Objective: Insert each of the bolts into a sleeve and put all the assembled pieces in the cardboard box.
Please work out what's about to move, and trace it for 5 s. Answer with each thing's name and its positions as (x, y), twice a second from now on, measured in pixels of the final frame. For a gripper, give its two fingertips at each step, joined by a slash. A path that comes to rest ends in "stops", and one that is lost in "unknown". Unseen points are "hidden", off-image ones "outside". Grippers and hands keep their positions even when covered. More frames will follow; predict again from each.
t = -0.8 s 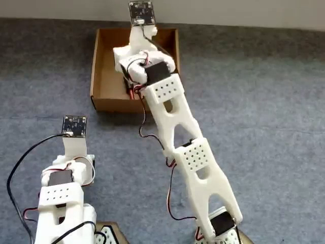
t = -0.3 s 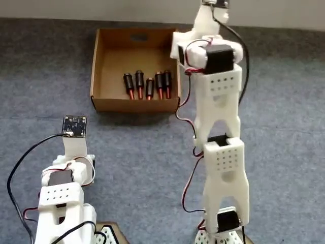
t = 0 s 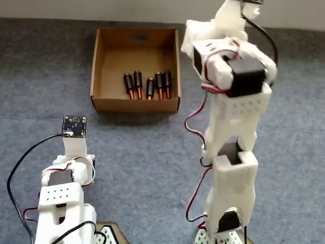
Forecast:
left gripper: (87, 169)/(81, 169) (87, 169)/(81, 169) (83, 161)/(77, 161) (67, 159)/(61, 160) (69, 165)/(63, 166) (75, 172)/(69, 173) (82, 180)/(75, 181) (83, 181)/(77, 182) (91, 183)/(85, 183) (94, 183)/(88, 183) (94, 183)/(88, 183)
right gripper: (200, 51)/(215, 52) (219, 81)/(242, 86) (203, 137)/(219, 139) (196, 151)/(208, 152) (196, 159)/(206, 160) (197, 166)/(206, 166) (199, 173)/(206, 172) (199, 173)/(207, 173) (200, 177)/(207, 176) stops

